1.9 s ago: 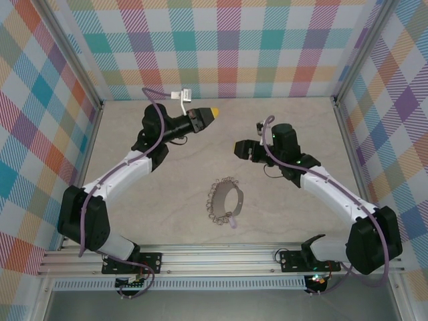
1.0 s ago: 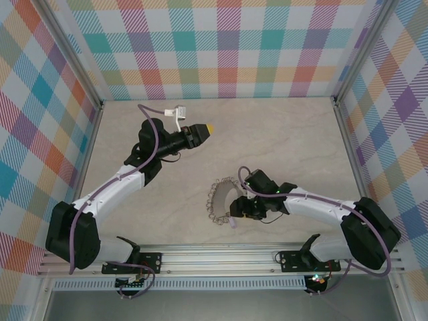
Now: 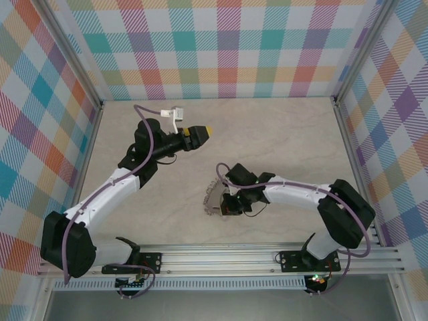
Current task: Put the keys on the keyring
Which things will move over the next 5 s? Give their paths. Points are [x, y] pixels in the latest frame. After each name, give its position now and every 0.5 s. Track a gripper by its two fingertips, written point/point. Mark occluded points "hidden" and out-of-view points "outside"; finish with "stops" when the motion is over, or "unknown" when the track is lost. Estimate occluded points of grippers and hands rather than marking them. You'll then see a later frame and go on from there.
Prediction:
metal keyring plate with small rings: [220, 197] [221, 186] [221, 175] [222, 166] [221, 164] [221, 152] [222, 150] [223, 134] [221, 133] [225, 134] [231, 136]
key with lilac head: [226, 217] [225, 199] [224, 181] [222, 166] [220, 165] [219, 166] [219, 167] [216, 156] [209, 156] hidden hidden
robot's left gripper: [200, 130]/[210, 129] [189, 138]/[201, 135] [191, 151]/[201, 143] [206, 159]/[214, 147] [208, 161]/[217, 148] [214, 153]/[216, 150] [213, 150]/[215, 149] [213, 133]/[216, 133] [209, 130]/[212, 132] [222, 139]/[224, 142] [226, 138]/[229, 141]
robot's right gripper: [223, 214]/[223, 214] [225, 176]/[226, 176] [223, 159]/[223, 159] [221, 160]/[221, 160] [219, 161]/[219, 161] [219, 164]/[219, 164] [220, 160]/[228, 163] [232, 155]/[245, 161] [231, 133]/[243, 143] [224, 120]/[235, 133] [224, 130]/[234, 143]

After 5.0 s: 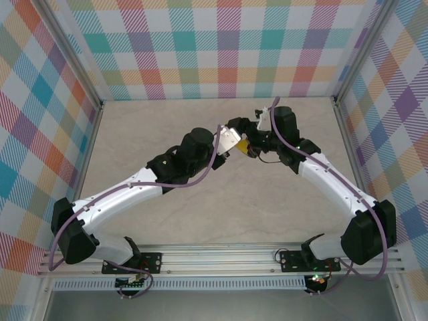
metal keyring plate with small rings: [231, 136] [230, 131] [230, 122] [228, 119] [228, 115] [227, 115] [225, 114] [223, 109] [216, 104] stops
key with lilac head: hidden hidden hidden [225, 151] [224, 149] [222, 148] [221, 146] [221, 141] [224, 139] stops
robot's left gripper: [226, 138]/[229, 141] [229, 141]/[231, 144] [216, 117]/[231, 130] [188, 120]/[206, 123] [196, 125]/[212, 125] [207, 119]/[218, 117] [213, 117]/[216, 116] [217, 113]/[217, 113] [205, 108]/[205, 108] [207, 111]/[207, 111] [208, 113]/[208, 113]
robot's right gripper: [224, 130]/[234, 143] [227, 134]/[227, 135] [234, 127]/[235, 128] [235, 120]/[235, 120] [235, 116]/[235, 117] [234, 115]/[234, 115] [233, 115]/[233, 116] [233, 106]/[235, 114] [255, 124]/[259, 135] [245, 145]/[251, 148] [237, 136]/[240, 137]

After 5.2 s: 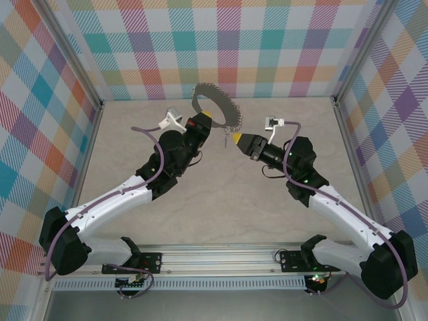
metal keyring plate with small rings: [217, 108] [217, 108] [217, 107] [217, 107] [217, 107] [217, 106] [217, 106] [217, 106] [217, 111] [219, 132] [219, 132]
robot's left gripper: [208, 113]/[208, 113] [208, 113]/[209, 113] [208, 113]/[209, 113] [209, 113]/[209, 113] [208, 113]/[209, 113] [208, 112]/[209, 112] [208, 112]/[209, 112] [208, 112]/[208, 112] [209, 113]/[209, 113] [207, 118]/[213, 111] [192, 121]/[203, 113]
robot's right gripper: [234, 136]/[236, 136] [229, 134]/[231, 135] [228, 129]/[229, 129] [230, 135]/[232, 135] [228, 136]/[231, 137] [226, 129]/[229, 130] [227, 130]/[229, 130] [229, 129]/[229, 129] [233, 127]/[233, 127] stops

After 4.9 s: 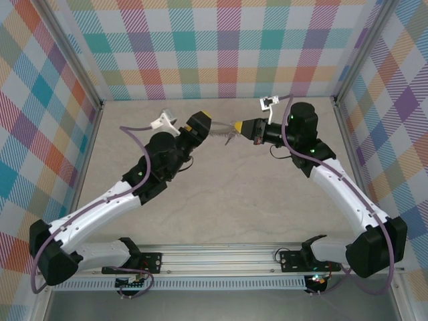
metal keyring plate with small rings: [219, 129] [223, 144] [229, 158] [229, 157] [228, 157] [228, 155] [230, 147] [232, 138] [232, 135] [232, 134] [233, 131]
key with lilac head: [230, 138] [230, 138] [231, 146] [232, 145] [232, 145] [233, 142] [237, 135] [238, 127] [238, 125] [238, 125] [240, 120]
robot's left gripper: [198, 122]/[207, 113] [190, 101]/[206, 101] [216, 116]/[221, 120] [226, 125]/[228, 128] [228, 128]/[229, 131] [232, 132]/[232, 134] [237, 125]/[237, 125] [237, 114]/[237, 114] stops
robot's right gripper: [236, 125]/[236, 125] [233, 129]/[233, 129] [233, 133]/[233, 133] [233, 131]/[233, 131] [234, 130]/[234, 130] [234, 129]/[234, 129] [238, 124]/[241, 121] [259, 125]/[267, 123] [244, 129]/[251, 127] [236, 127]/[243, 124] [238, 124]/[238, 124]

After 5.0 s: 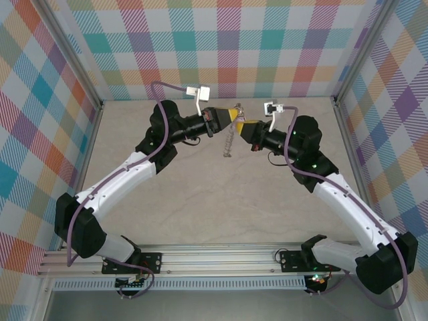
metal keyring plate with small rings: [233, 131] [223, 132] [233, 136] [234, 138] [234, 141] [234, 142] [233, 142] [231, 141] [231, 142] [231, 144] [233, 147]
key with lilac head: [240, 120] [236, 126] [241, 126] [241, 128] [240, 131] [240, 132] [239, 131] [237, 131] [238, 131] [239, 133] [241, 137]
robot's left gripper: [237, 112]/[237, 112] [236, 116]/[236, 116] [235, 114]/[235, 114] [236, 115]/[236, 115] [237, 117]/[237, 117] [237, 117]/[237, 117] [238, 118]/[238, 118] [238, 118]/[238, 118] [238, 118]/[238, 118] [233, 115]/[238, 119] [228, 113]/[231, 120]
robot's right gripper: [238, 124]/[238, 124] [230, 131]/[231, 131] [233, 138]/[240, 136] [240, 123]/[245, 121] [241, 117]/[245, 116] [238, 116]/[241, 115] [240, 115]/[244, 114] [238, 117]/[240, 116] [239, 116]/[239, 116] [241, 116]/[241, 116] [239, 123]/[239, 123]

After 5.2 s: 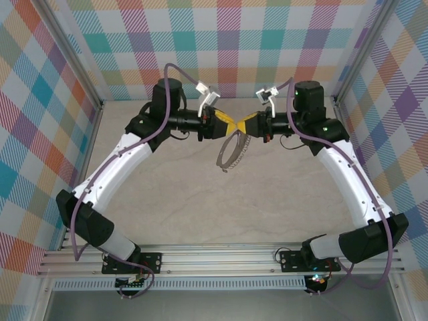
metal keyring plate with small rings: [233, 148] [233, 149] [233, 151] [238, 143] [233, 137] [235, 137] [232, 136] [230, 134] [226, 133] [230, 132] [241, 132]
key with lilac head: [241, 138] [239, 139] [237, 140] [240, 135] [236, 127] [236, 128] [234, 129] [233, 130] [229, 130] [231, 130] [240, 130]
robot's left gripper: [232, 122]/[234, 126] [235, 127]/[235, 130] [236, 129]/[236, 129] [236, 122]/[236, 122] [233, 111]/[233, 111] [236, 113]/[236, 113] [238, 114]/[238, 114] [236, 112]/[236, 112] stops
robot's right gripper: [238, 125]/[238, 125] [238, 127]/[238, 126] [238, 126]/[238, 126] [253, 119]/[257, 115] [249, 123]/[255, 122] [238, 128]/[244, 123] [239, 124]/[241, 123] [237, 128]/[237, 128] [235, 129]/[235, 129] [226, 129]/[227, 127] [248, 143]/[256, 136]

